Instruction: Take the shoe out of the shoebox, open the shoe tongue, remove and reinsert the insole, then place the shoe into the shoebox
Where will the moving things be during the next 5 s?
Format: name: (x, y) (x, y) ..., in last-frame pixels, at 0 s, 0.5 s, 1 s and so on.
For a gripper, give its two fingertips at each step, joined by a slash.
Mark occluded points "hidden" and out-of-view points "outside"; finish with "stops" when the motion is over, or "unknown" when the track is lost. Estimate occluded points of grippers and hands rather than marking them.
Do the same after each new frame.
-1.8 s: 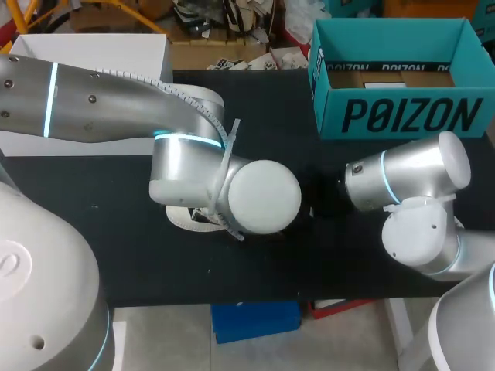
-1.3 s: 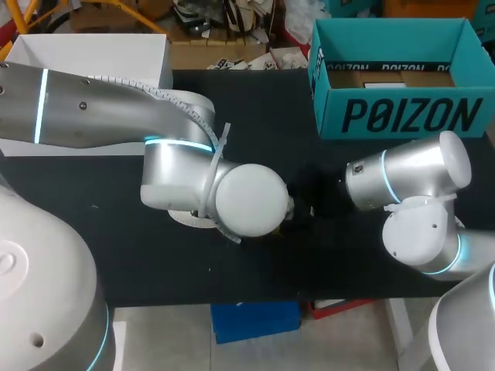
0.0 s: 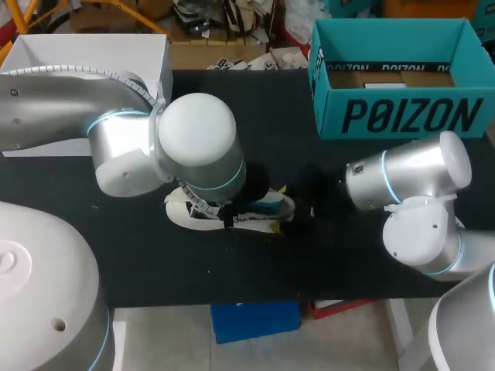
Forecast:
blue and white insole: (241, 209) (244, 209) (247, 210) hidden hidden hidden (254, 193) (255, 168) (247, 145) (252, 135) (255, 113)
robot's left gripper: (233, 206)/(233, 207) (246, 208)/(246, 209) (253, 198)/(253, 224) (265, 197)/(264, 223) (272, 209)/(272, 212) (267, 210)/(267, 213) (271, 192)/(271, 195) (275, 144)/(275, 146) (243, 130)/(243, 132) (243, 119)/(243, 121) (243, 78)/(242, 80)

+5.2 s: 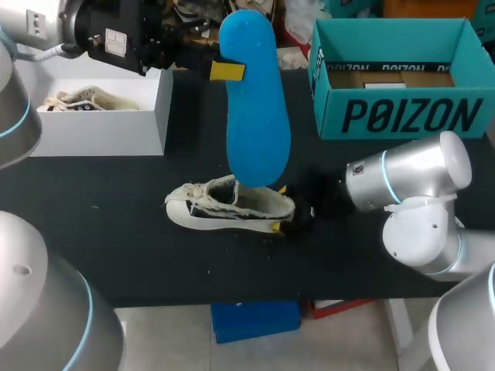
robot's right gripper: (270, 227)/(275, 201) (270, 227)/(275, 201) (275, 225)/(278, 193) (276, 214)/(277, 180) (271, 215)/(271, 181) (270, 219)/(271, 184) (265, 219)/(265, 185) (266, 216)/(266, 183) (269, 217)/(271, 185) (270, 224)/(275, 191) (270, 227)/(275, 195)

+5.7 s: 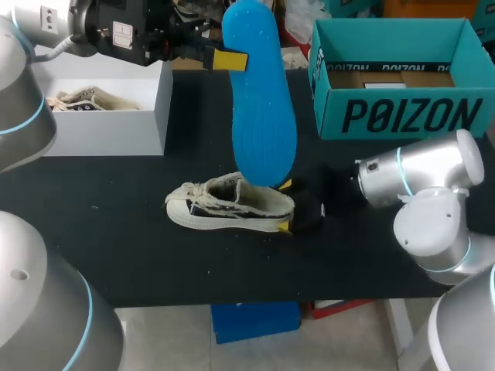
black and cream canvas shoe: (230, 204) (230, 204) (230, 204) (230, 204) (230, 204) (231, 200) (232, 194) (238, 184) (262, 158) (257, 165) (252, 171)
robot's right gripper: (276, 226)/(279, 194) (283, 206)/(284, 175) (265, 202)/(266, 171) (251, 199)/(252, 169) (247, 200)/(249, 175) (247, 192)/(247, 189) (249, 191)/(249, 190) (252, 169)/(253, 168) (279, 151)/(280, 150) (274, 157)/(275, 156) (265, 169)/(266, 169)

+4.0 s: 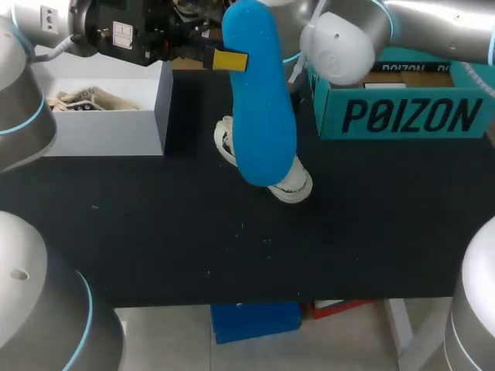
black and cream canvas shoe: (262, 158) (257, 165) (252, 171) (250, 178) (252, 183) stops
blue and white insole: (261, 96) (261, 96) (261, 96) (261, 96) (261, 96) (261, 96) (261, 96) (261, 96) (261, 96) (261, 96) (262, 113)
robot's left gripper: (247, 60)/(246, 61) (247, 60)/(246, 61) (247, 60)/(246, 61) (247, 60)/(246, 61) (247, 60)/(246, 61) (247, 60)/(246, 61) (247, 60)/(246, 61) (247, 60)/(246, 61) (247, 60)/(246, 61) (247, 60)/(246, 61) (251, 89)/(250, 91)
robot's right gripper: (279, 151)/(280, 150) (274, 157)/(275, 156) (265, 169)/(266, 169) (262, 177)/(263, 177) (262, 186)/(264, 186) (248, 179)/(272, 183) (250, 152)/(288, 165) (262, 152)/(295, 171) (267, 141)/(294, 165) (276, 131)/(294, 158) (281, 131)/(294, 158)

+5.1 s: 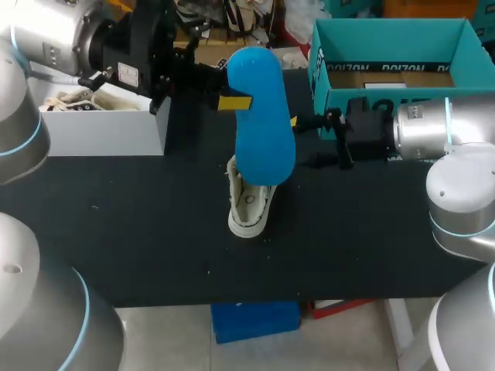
blue and white insole: (262, 117) (254, 117) (247, 149) (240, 180) (232, 208) (222, 218) (212, 229) (219, 233) (228, 230) (230, 219) (232, 202)
robot's left gripper: (251, 101)/(250, 103) (247, 110)/(246, 114) (233, 167)/(232, 171) (223, 208)/(222, 210) (224, 237)/(222, 239) (207, 258)/(206, 259) (198, 254)/(197, 255) (202, 261)/(202, 262) (223, 260)/(223, 260) (228, 251)/(228, 252) (227, 230)/(227, 231)

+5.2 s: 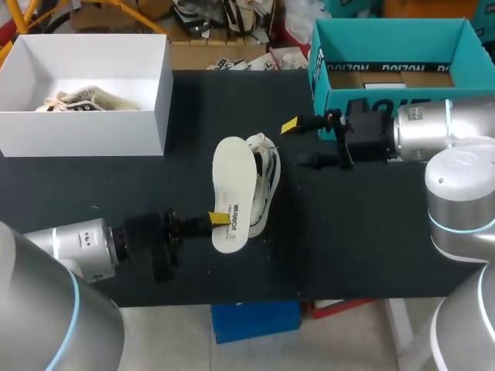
blue and white insole: (234, 193) (246, 178) stops
robot's left gripper: (229, 221)/(228, 222) (239, 203)/(239, 204) (240, 201)/(240, 202) (240, 201)/(240, 202) (240, 201)/(240, 202) (240, 201)/(240, 202) (240, 201)/(240, 202) (236, 199)/(234, 205) (224, 188)/(205, 204) (220, 184)/(192, 195) (243, 183)/(211, 197)
robot's right gripper: (282, 131)/(294, 159) (282, 131)/(294, 159) (282, 131)/(294, 159) (269, 144)/(279, 168) (248, 151)/(259, 176) (238, 159)/(245, 178) (241, 169)/(243, 175) stops

